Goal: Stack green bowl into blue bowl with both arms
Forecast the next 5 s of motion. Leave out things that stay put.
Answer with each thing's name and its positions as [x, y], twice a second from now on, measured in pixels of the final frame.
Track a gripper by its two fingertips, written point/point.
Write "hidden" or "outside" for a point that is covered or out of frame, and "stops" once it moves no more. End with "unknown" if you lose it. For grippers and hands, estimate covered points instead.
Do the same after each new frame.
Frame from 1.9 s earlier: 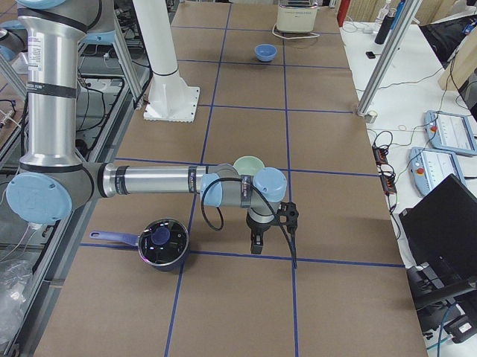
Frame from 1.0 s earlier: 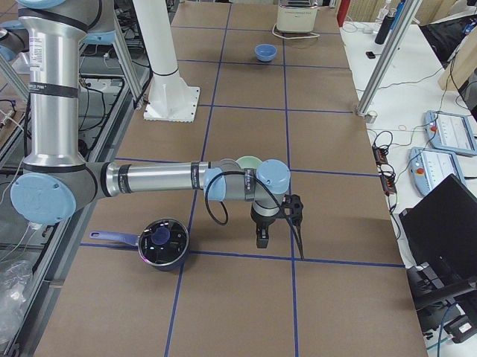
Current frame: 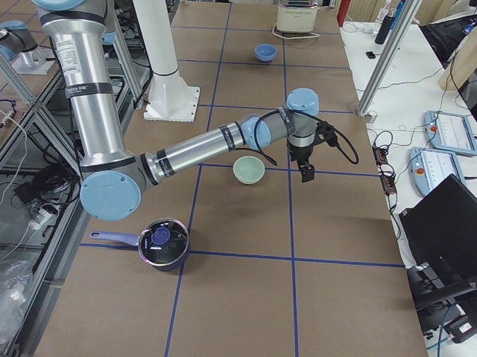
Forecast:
blue bowl: [265, 53] [265, 53] [265, 53] [265, 53] [266, 52] [267, 61] [266, 76] [263, 92] [260, 102] stops
robot's left gripper: outside [284, 11]/[278, 16] [276, 33]/[273, 39] [273, 42]/[270, 46] [271, 45]/[271, 45] [273, 48]/[272, 48] [266, 75]/[266, 75] [263, 92]/[263, 92] [263, 93]/[262, 94] [264, 86]/[262, 92] [270, 54]/[266, 62]
robot's right gripper: [294, 161]/[304, 180] [290, 149]/[299, 166] [289, 149]/[297, 166] [289, 148]/[297, 166] [289, 148]/[298, 165] [289, 148]/[298, 165] [289, 149]/[298, 166] [290, 149]/[298, 166] [290, 149]/[298, 166] [289, 149]/[298, 167] [279, 156]/[287, 174]

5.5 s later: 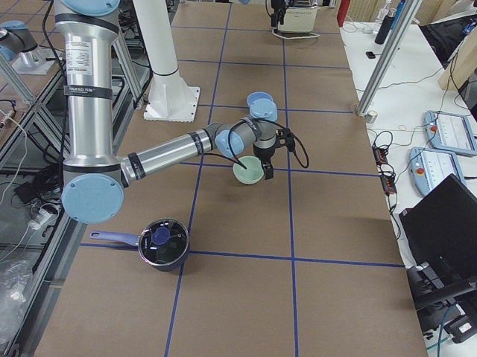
green bowl: [248, 170] [248, 170] [248, 170] [249, 170] [249, 170] [257, 156] [269, 132] [277, 111] [270, 105] [262, 98] [259, 98]
robot's left gripper: [285, 15]/[279, 23] outside outside outside stops
robot's right gripper: [258, 160]/[263, 178] [250, 165]/[255, 182] [249, 168]/[253, 184] [248, 170]/[253, 186] [250, 174]/[254, 185] [252, 179]/[253, 179] [266, 161]/[266, 161] [277, 116]/[277, 117] [264, 98]/[264, 99] [258, 100]/[258, 100] [257, 106]/[257, 106]

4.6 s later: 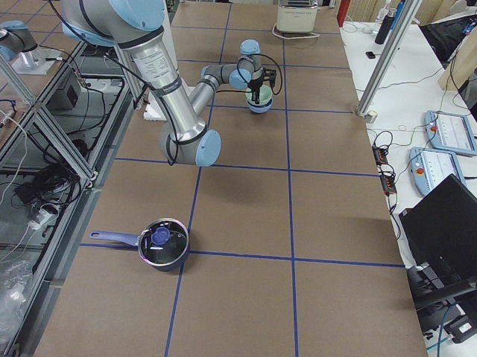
robot's right gripper: [257, 102]/[257, 102] [257, 106]/[257, 107] [258, 106]/[258, 106] [271, 97]/[270, 107] [292, 109]/[293, 125] [301, 152]/[305, 171] [279, 209]/[283, 232] [247, 245]/[246, 271] [243, 249]/[242, 276] stops

